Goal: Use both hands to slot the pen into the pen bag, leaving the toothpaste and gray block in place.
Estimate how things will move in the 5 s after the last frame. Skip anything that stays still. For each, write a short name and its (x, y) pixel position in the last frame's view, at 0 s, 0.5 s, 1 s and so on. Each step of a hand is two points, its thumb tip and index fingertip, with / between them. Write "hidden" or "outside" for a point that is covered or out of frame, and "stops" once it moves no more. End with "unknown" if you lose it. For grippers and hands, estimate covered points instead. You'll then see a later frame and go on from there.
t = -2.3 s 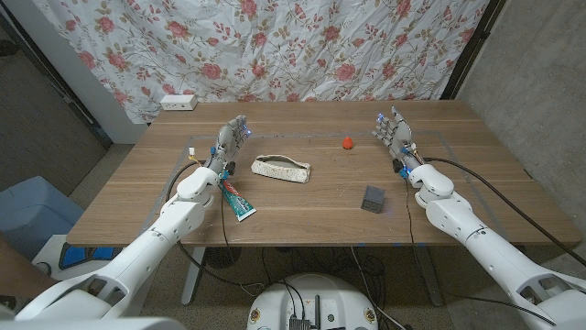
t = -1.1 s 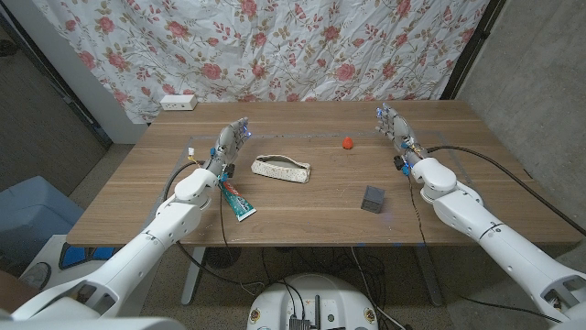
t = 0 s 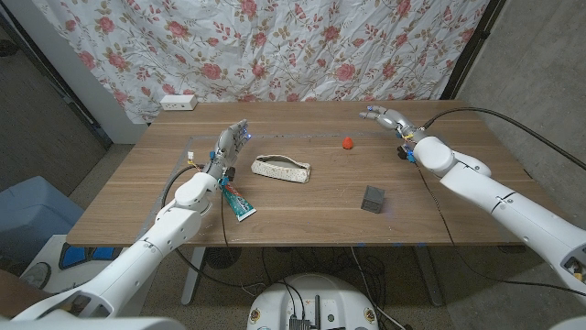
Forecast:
right robot hand: (360, 114)/(368, 108) (355, 119)/(364, 107) (356, 124)/(360, 109) (355, 129)/(356, 112) (353, 135)/(354, 117) (352, 142)/(353, 123) (350, 146)/(351, 129) (349, 148)/(349, 133) stops

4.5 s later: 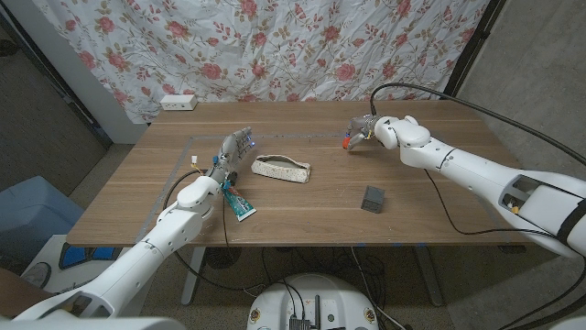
small orange pen: (347, 143) (347, 143) (347, 143) (346, 141) (346, 138) (345, 135) (345, 131) (344, 129) stops
left robot hand: (247, 133)/(250, 127) (247, 134)/(251, 128) (248, 134)/(251, 129) (248, 135)/(252, 129) (250, 134)/(254, 128) (251, 133)/(256, 126) (255, 132)/(262, 124) (260, 131)/(267, 126) (263, 133)/(269, 128) (264, 135)/(270, 131) (265, 138)/(270, 134)
right robot hand: (349, 148)/(348, 136) (349, 148)/(347, 136) (349, 148)/(347, 136) (348, 148)/(347, 134) (347, 144)/(347, 131) (347, 140)/(347, 128) (347, 136)/(348, 124) (347, 133)/(347, 123) (346, 132)/(346, 122) stops

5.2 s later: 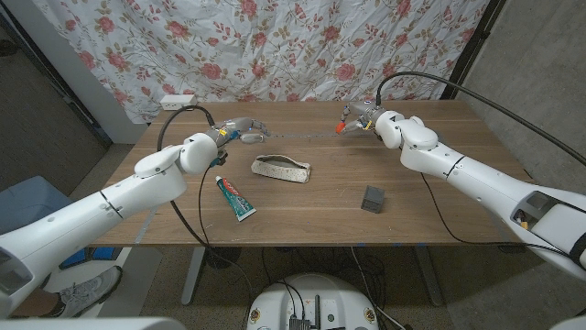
left robot hand: (265, 139)/(269, 135) (265, 142)/(270, 137) (266, 145)/(271, 139) (267, 151)/(272, 144) (268, 157)/(272, 149) (270, 162)/(273, 153) (273, 164)/(275, 156) (275, 165)/(277, 158) (275, 166)/(277, 160) (273, 168)/(276, 160) (270, 169)/(274, 160)

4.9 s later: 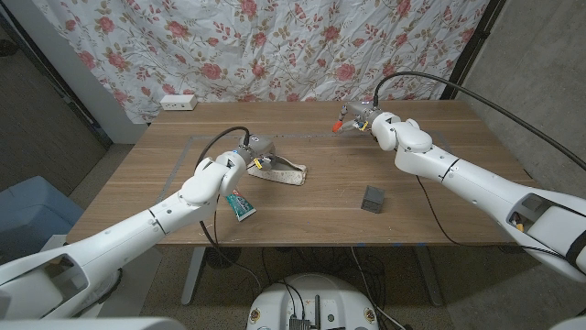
small orange pen: (337, 126) (337, 126) (335, 126) (334, 125) (328, 125) (325, 125) (321, 127) (315, 129) (309, 135) (305, 142) (300, 147)
right robot hand: (339, 129)/(340, 119) (339, 129)/(340, 119) (338, 129)/(339, 119) (336, 129)/(337, 118) (330, 129)/(331, 118) (327, 129)/(328, 118) (323, 131)/(324, 119) (317, 134)/(318, 122) (311, 140)/(312, 128) (307, 148)/(307, 135) (303, 151)/(302, 139)

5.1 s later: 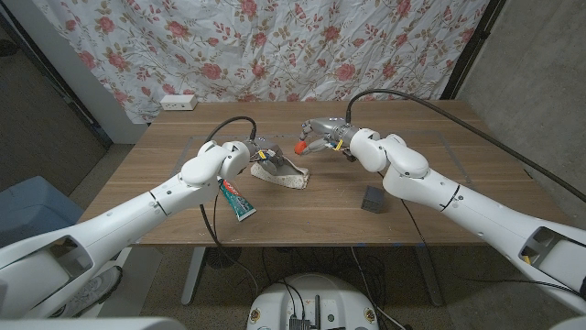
small orange pen: (299, 148) (295, 152) (293, 156) (292, 158) (291, 160) (289, 162) (286, 171) stops
right robot hand: (302, 152)/(301, 140) (299, 157)/(297, 145) (296, 161)/(294, 148) (295, 163)/(293, 151) (294, 165)/(292, 153) (293, 167)/(291, 155) (292, 168)/(290, 156) (292, 167)/(289, 155) (291, 166)/(289, 153) stops

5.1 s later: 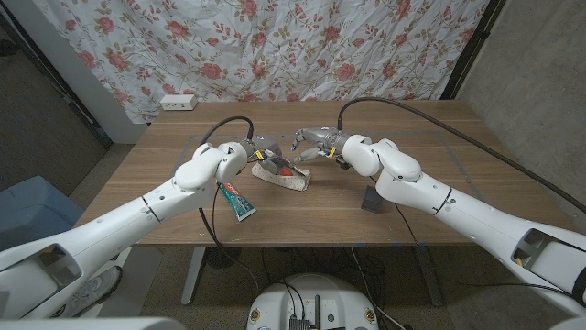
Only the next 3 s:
left robot hand: (277, 173)/(282, 162) (277, 172)/(280, 159) (274, 168)/(277, 155) (270, 164)/(273, 151) (269, 157)/(271, 146) (269, 150)/(267, 138) (269, 142)/(266, 132)
right robot hand: (292, 163)/(293, 149) (293, 161)/(296, 145) (294, 157)/(298, 142) (295, 154)/(298, 140) (298, 148)/(302, 135) (303, 140)/(308, 128) (311, 131)/(316, 121)

